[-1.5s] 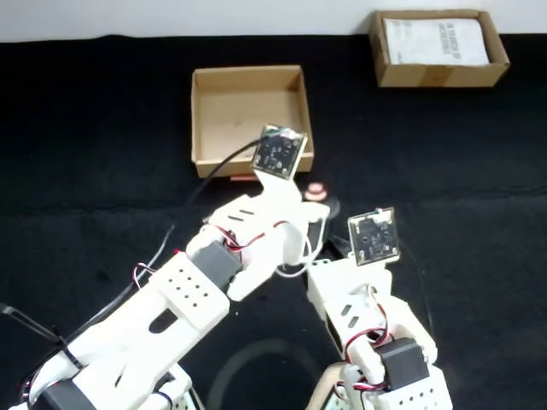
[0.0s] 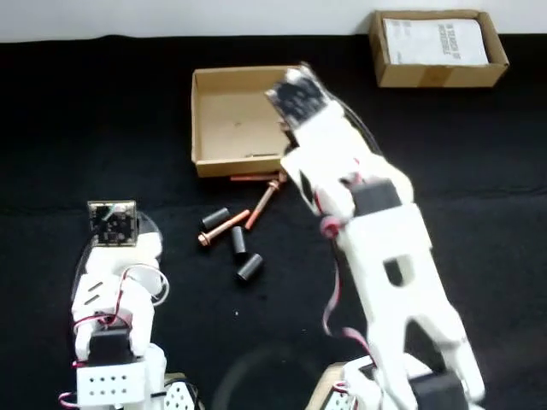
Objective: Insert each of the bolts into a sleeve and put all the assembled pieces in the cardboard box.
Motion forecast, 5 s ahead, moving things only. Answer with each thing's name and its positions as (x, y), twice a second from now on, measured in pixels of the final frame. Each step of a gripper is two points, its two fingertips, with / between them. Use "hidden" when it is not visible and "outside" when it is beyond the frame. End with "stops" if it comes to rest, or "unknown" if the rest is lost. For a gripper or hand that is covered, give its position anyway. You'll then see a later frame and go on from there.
copper bolt: (292, 146) hidden hidden hidden hidden hidden (284, 123) stops
black sleeve: (292, 141) hidden hidden hidden hidden hidden (277, 117) stops
left gripper: (136, 214)/(142, 214) (135, 223)/(141, 223) (134, 232)/(140, 232) (134, 232)/(140, 232) (134, 232)/(140, 232) (134, 232)/(140, 232) (134, 232)/(140, 232) (134, 233)/(147, 234) (134, 233)/(157, 237) stops
right gripper: (285, 149)/(303, 139) (279, 136)/(293, 127) (272, 123)/(284, 114) (268, 122)/(290, 109) (288, 114)/(313, 108) (284, 171)/(309, 167) (280, 229)/(304, 227) (260, 257)/(283, 257) (247, 266)/(271, 267) (242, 266)/(264, 269) (242, 262)/(259, 269)

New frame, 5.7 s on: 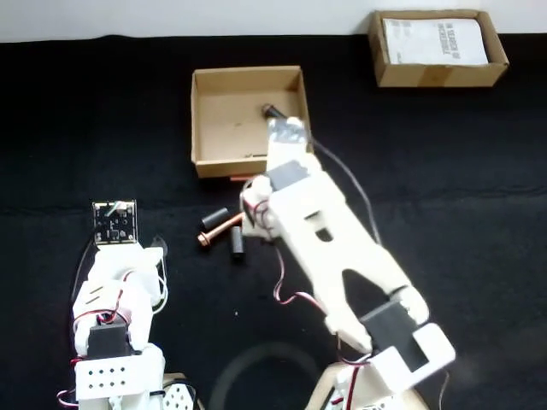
copper bolt: (224, 227) (224, 227) (224, 227) (224, 227) (224, 227) (222, 222) (219, 212) (215, 202) (215, 202) (215, 202) (212, 208)
black sleeve: (215, 219) (215, 219) (215, 219) (215, 219) hidden hidden hidden (209, 181) (210, 181) (210, 181) hidden
left gripper: (134, 233)/(158, 237) (145, 249)/(169, 249) (162, 255)/(187, 251) (170, 232)/(195, 227) (186, 226)/(206, 235) (190, 221)/(208, 230) (185, 217)/(204, 216) (181, 214)/(200, 202) (190, 211)/(199, 197) (193, 208)/(199, 198) (192, 207)/(200, 198)
right gripper: (260, 224)/(275, 229) (310, 232)/(326, 236) (341, 246)/(358, 249) (340, 255)/(357, 258) (341, 258)/(358, 260) (341, 263)/(359, 266) (342, 271)/(359, 273) (343, 278)/(360, 281) (343, 278)/(360, 281) (340, 283)/(357, 284) (338, 278)/(355, 279)

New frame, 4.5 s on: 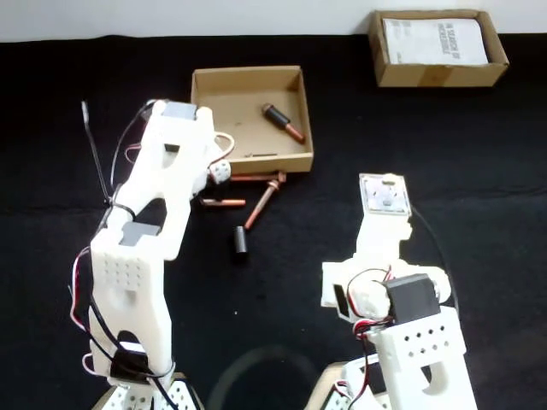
copper bolt: (215, 202) (212, 208) (208, 213) (194, 215) (163, 214) (157, 230) (163, 222) (199, 187) (252, 181) (274, 182) (279, 184)
black sleeve: hidden hidden hidden hidden (337, 242) (324, 231) (308, 226) (296, 235) (292, 238) (291, 236) (291, 233)
left gripper: (193, 208)/(199, 198) (192, 207)/(200, 198) (191, 206)/(200, 199) (178, 204)/(189, 197) (147, 198)/(160, 192) (140, 208)/(157, 205) (143, 202)/(164, 200) (176, 175)/(200, 171) (231, 165)/(255, 165) (255, 163)/(278, 165) (260, 166)/(283, 166)
right gripper: (340, 283)/(357, 284) (338, 278)/(355, 279) (336, 273)/(353, 274) (331, 263)/(351, 264) (324, 247)/(348, 247) (310, 232)/(334, 229) (295, 226)/(318, 221) (283, 237)/(306, 231) (279, 240)/(302, 234) (278, 238)/(301, 231) (278, 235)/(301, 227)

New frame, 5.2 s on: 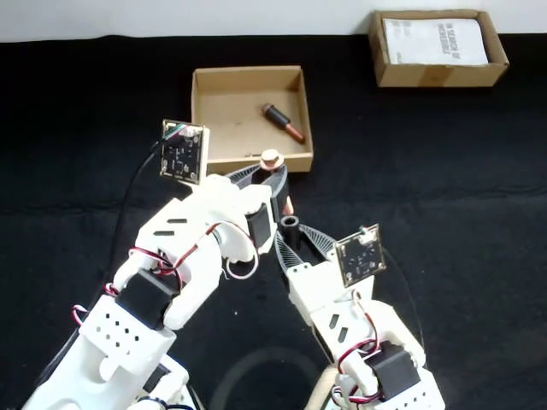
copper bolt: (280, 185) (282, 191) (286, 201) (286, 208) (289, 222) (292, 231) (288, 210) (283, 174) (278, 138) hidden hidden
black sleeve: (291, 231) (291, 234) (292, 236) (291, 238) (291, 238) (291, 237) (288, 212) (281, 172) (275, 132) hidden hidden
left gripper: (261, 167)/(284, 167) (263, 173)/(285, 172) (267, 181)/(290, 181) (267, 188)/(290, 189) (271, 201)/(294, 204) (274, 207)/(300, 210) (238, 205)/(263, 207) (181, 203)/(196, 204) (123, 202)/(129, 202) (124, 216)/(130, 216) (121, 210)/(127, 210)
right gripper: (278, 233)/(301, 225) (278, 236)/(301, 227) (279, 238)/(301, 229) (278, 239)/(299, 231) (278, 238)/(300, 229) (279, 237)/(302, 227) (276, 213)/(298, 203) (269, 174)/(292, 164) (263, 134)/(285, 125) (253, 132)/(270, 122) (253, 147)/(265, 136)

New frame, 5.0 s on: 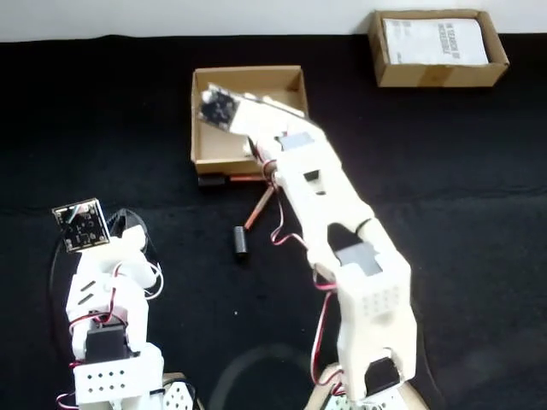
black sleeve: hidden hidden hidden (268, 126) (266, 130) (262, 136) (262, 137) hidden (262, 137) stops
black sleeve: (240, 241) (240, 241) (240, 241) (240, 241) hidden hidden hidden hidden hidden (437, 246) (518, 267)
left gripper: (121, 210)/(127, 210) (121, 211)/(127, 211) (121, 211)/(127, 211) (121, 211)/(127, 211) (121, 211)/(127, 211) (121, 211)/(127, 211) (121, 211)/(127, 211) (121, 211)/(127, 211) (138, 226)/(144, 226) (147, 247)/(153, 247) (166, 245)/(172, 246)
right gripper: (253, 147)/(265, 136) (254, 147)/(269, 133) (250, 169)/(271, 160) (239, 215)/(262, 210) (233, 238)/(254, 234) (232, 243)/(249, 239) (235, 238)/(251, 234) (258, 183)/(275, 179) (327, 172)/(351, 170) (418, 242)/(450, 251) (507, 256)/(529, 273)

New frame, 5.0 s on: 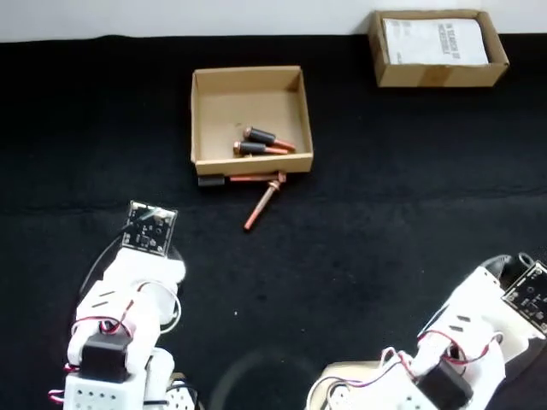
black sleeve: (518, 267) hidden hidden hidden hidden hidden hidden hidden (499, 231) (393, 216) (340, 212)
copper bolt: (262, 204) (262, 204) hidden hidden hidden (262, 204) (261, 199) (264, 172) (255, 160) (231, 168) (266, 151)
left gripper: (166, 245)/(172, 246) (187, 236)/(194, 237) (233, 217)/(247, 220) (268, 199)/(288, 204) (263, 188)/(284, 195) (260, 187)/(280, 194) (262, 184)/(275, 189) (263, 156)/(276, 161) (251, 142)/(266, 147) (220, 149)/(242, 156) (251, 126)/(272, 131)
right gripper: (507, 256)/(529, 273) outside outside outside outside outside outside outside (488, 219)/(505, 234) (380, 210)/(403, 214) (327, 210)/(351, 207)

